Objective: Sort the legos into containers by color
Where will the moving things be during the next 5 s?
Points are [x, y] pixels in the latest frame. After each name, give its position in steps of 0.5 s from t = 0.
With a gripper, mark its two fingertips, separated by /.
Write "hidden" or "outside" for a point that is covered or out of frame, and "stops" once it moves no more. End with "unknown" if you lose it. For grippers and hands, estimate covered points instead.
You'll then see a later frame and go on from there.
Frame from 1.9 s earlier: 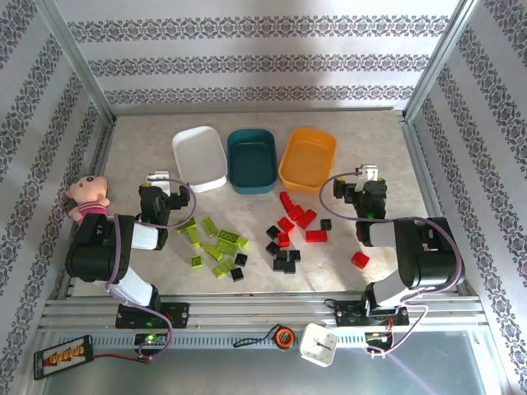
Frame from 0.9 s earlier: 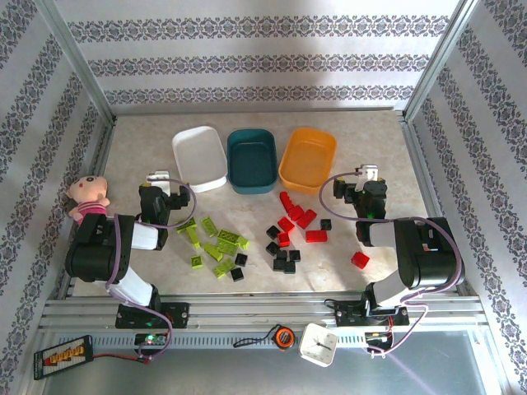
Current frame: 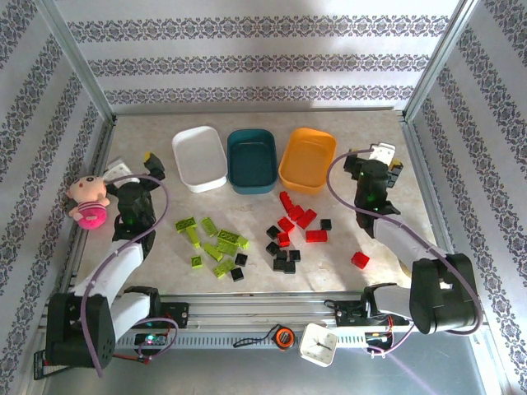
long red lego brick: [287, 202] [287, 202] [287, 202] [288, 199] [295, 188] [301, 176] [306, 169] hidden [306, 169] stops
long green lego brick: [194, 237] [194, 237] [194, 237] [194, 237] [194, 237] [194, 237] [194, 237] [194, 237] hidden [256, 159] [254, 157]
robot's left gripper: [120, 171]/[147, 155] [127, 184]/[138, 166] [158, 179]/[170, 164] [168, 194]/[183, 180] [175, 198]/[191, 184] [168, 211]/[185, 195] [163, 225]/[179, 211] [187, 239]/[201, 232] [194, 234]/[199, 232] [239, 177]/[244, 175] [251, 156]/[256, 154]
robot's right gripper: [360, 152]/[390, 161] [333, 176]/[358, 187] [275, 198]/[291, 195] [279, 201]/[289, 199] [277, 199]/[282, 198] [304, 155]/[308, 155] [292, 160]/[309, 161] [285, 176]/[302, 175] [287, 178]/[304, 177] [296, 186]/[313, 186] [309, 195]/[328, 197]

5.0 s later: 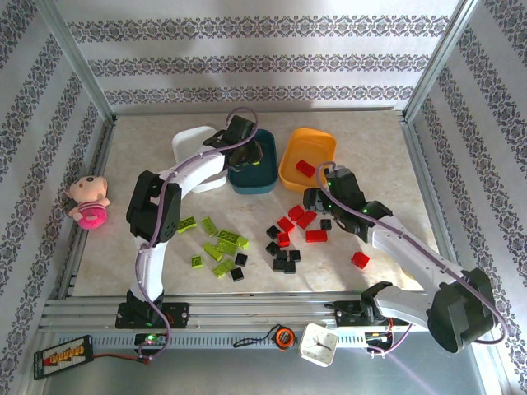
long green lego brick: [254, 157] [259, 169] stops
small red lego brick: [360, 260] [360, 260] [360, 260] [360, 260] [354, 257] [314, 232] hidden hidden hidden [305, 144] [305, 144]
small red lego brick: [286, 224] [286, 224] [286, 224] [286, 224] [286, 224] [281, 222] [274, 217] [269, 213] stops
long red lego brick: [316, 236] [316, 236] [316, 236] [316, 236] [316, 236] [295, 233] [283, 231] [276, 230] stops
robot's left gripper: [251, 156]/[256, 154] [242, 158]/[261, 153] [228, 198]/[249, 189] [232, 197]/[252, 189] [230, 194]/[250, 185] [221, 196]/[242, 187] [204, 199]/[227, 190] [186, 219]/[210, 209] [179, 229]/[203, 217] [181, 225]/[205, 213] [185, 224]/[209, 212]
robot's right gripper: [309, 195]/[328, 197] [326, 208]/[346, 214] [344, 231]/[366, 242] [348, 251]/[370, 264] [348, 254]/[359, 259] [310, 232]/[320, 234] [287, 218]/[296, 219] [300, 154]/[308, 155] [295, 148]/[312, 152] [310, 176]/[329, 180] [319, 222]/[335, 225]

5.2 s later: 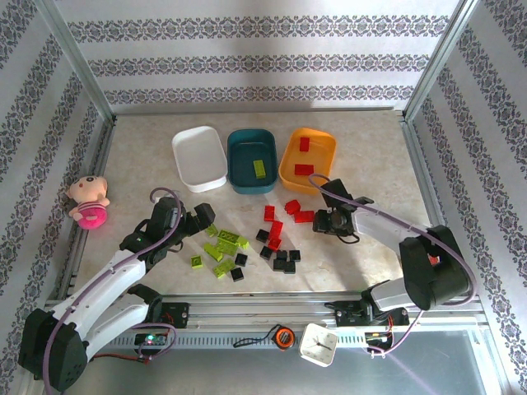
black lego brick: [325, 225] [325, 225] hidden [205, 170] [203, 173] stops
long green lego brick: hidden hidden hidden hidden hidden hidden hidden [190, 224] [193, 225] [211, 203] [234, 176]
robot's left gripper: [185, 223]/[209, 212] [183, 221]/[207, 209] [170, 221]/[195, 209] [171, 229]/[195, 217] [172, 235]/[193, 223] [175, 227]/[196, 216] [178, 223]/[196, 214] [178, 223]/[197, 214] [182, 220]/[191, 216] [203, 203]/[210, 199] [241, 148]/[248, 146]
robot's right gripper: [319, 226]/[333, 228] [323, 222]/[330, 223] [261, 179]/[267, 178] [205, 160]/[211, 158] [200, 160]/[215, 157] [233, 168]/[247, 167] [259, 179]/[273, 179] [265, 183]/[279, 183] [267, 186]/[281, 186] [278, 183]/[293, 184] [290, 190]/[304, 192]

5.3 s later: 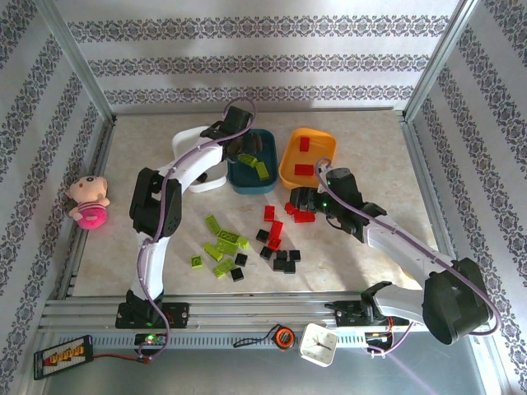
long green lego brick: [213, 225] [213, 225] [213, 225] [210, 225] [217, 215] hidden [252, 174] stops
small red lego brick: [269, 213] [269, 213] [269, 213] [269, 213] [269, 213] [269, 213] [269, 213] [268, 214] [266, 215] [264, 216] [279, 201]
robot's left gripper: [239, 148]/[255, 145] [222, 173]/[243, 169] [202, 225]/[222, 220] [204, 225]/[219, 223] [214, 215]/[221, 214] [250, 154]/[257, 153] [246, 163]/[264, 163] [254, 199]/[273, 202] [259, 203]/[276, 207] [263, 210]/[270, 211] [289, 169]/[296, 170]
robot's right gripper: [292, 194]/[308, 196] [289, 205]/[304, 207] [289, 205]/[305, 207] [290, 206]/[306, 208] [292, 207]/[308, 208] [295, 209]/[311, 210] [297, 214]/[314, 216] [302, 212]/[318, 214] [308, 210]/[325, 212] [309, 210]/[326, 212] [315, 209]/[332, 213]

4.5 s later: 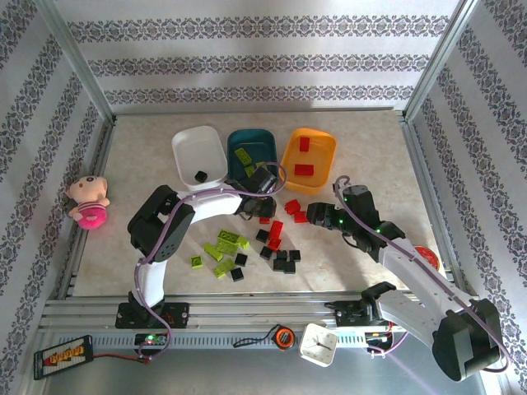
small red lego brick: [264, 216] [279, 201] [295, 185] [300, 182] [299, 184] [299, 184] [299, 184] hidden hidden hidden hidden
black lego brick: [263, 235] [263, 235] [263, 235] [263, 235] hidden hidden hidden hidden hidden hidden [206, 168]
robot's left gripper: [263, 210]/[270, 211] [290, 168]/[297, 169] [302, 158]/[311, 159] [283, 157]/[305, 158] [219, 188]/[246, 186] [180, 204]/[208, 199] [172, 206]/[200, 199] [169, 207]/[197, 199] [164, 215]/[190, 204] [167, 221]/[192, 210] [169, 222]/[195, 212]
robot's right gripper: [309, 210]/[326, 212] [315, 209]/[332, 213] [316, 211]/[334, 215] [301, 226]/[318, 227] [260, 246]/[273, 240] [249, 236]/[262, 227] [257, 239]/[268, 229] [255, 232]/[260, 227] [206, 164]/[211, 162] [193, 157]/[208, 154] [219, 174]/[235, 170]

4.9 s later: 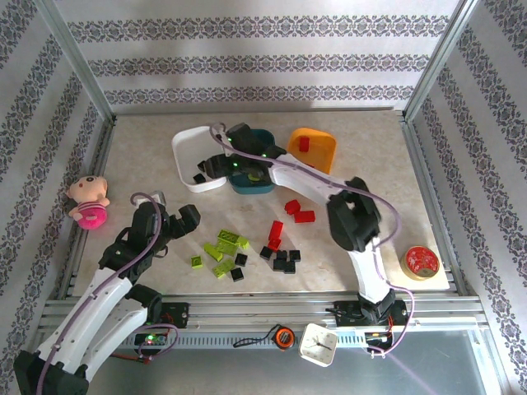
long red lego brick: [304, 216] [304, 216] hidden hidden hidden hidden hidden [297, 177] stops
robot's left gripper: [168, 222]/[194, 211] [174, 223]/[199, 212] [176, 224]/[201, 214] [176, 225]/[201, 214] [176, 227]/[201, 216] [176, 226]/[201, 215] [180, 227]/[204, 217] [183, 228]/[203, 219] [190, 256]/[207, 253] [192, 264]/[202, 262] [220, 210]/[228, 209]
robot's right gripper: [209, 168]/[225, 164] [263, 214]/[281, 209] [291, 217]/[313, 215] [293, 222]/[315, 219] [294, 219]/[310, 216] [296, 204]/[312, 202] [297, 162]/[313, 164] [293, 160]/[314, 163] [293, 172]/[314, 175] [295, 166]/[316, 170] [298, 181]/[319, 184]

